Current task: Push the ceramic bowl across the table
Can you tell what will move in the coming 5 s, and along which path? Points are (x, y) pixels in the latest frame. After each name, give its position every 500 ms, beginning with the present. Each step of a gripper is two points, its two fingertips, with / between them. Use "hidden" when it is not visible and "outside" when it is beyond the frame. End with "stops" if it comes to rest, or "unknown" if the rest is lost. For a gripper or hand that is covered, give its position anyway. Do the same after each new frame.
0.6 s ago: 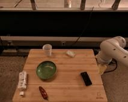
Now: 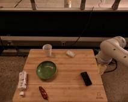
robot's right gripper: (99, 74)/(95, 60) (99, 74)/(95, 60) (99, 74)/(95, 60) (92, 74)/(88, 59) (86, 73)/(82, 59) (82, 72)/(78, 58) (79, 72)/(75, 58) (78, 71)/(73, 58) (76, 71)/(72, 58) (75, 70)/(71, 57) (74, 70)/(69, 57)

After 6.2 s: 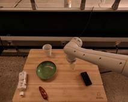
green ceramic bowl: (46, 70) (46, 70) (46, 70) (46, 70) (46, 70) (46, 70) (46, 70) (45, 71) (43, 71) (42, 71) (40, 71)
robot's right gripper: (72, 70)/(66, 58) (68, 71)/(63, 59) (66, 71)/(60, 60) (65, 72)/(59, 61) (62, 70)/(59, 66) (60, 69)/(60, 68) (59, 70)/(59, 70) (58, 71)/(58, 71) (57, 73)/(56, 72) (54, 72)/(54, 72) (52, 71)/(51, 70)

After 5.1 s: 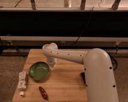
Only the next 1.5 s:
green ceramic bowl: (39, 71) (36, 72) (34, 73) (34, 73)
robot's right gripper: (51, 71)/(51, 70) (48, 71)/(48, 71) (47, 72)/(46, 72) (48, 73)/(47, 72)

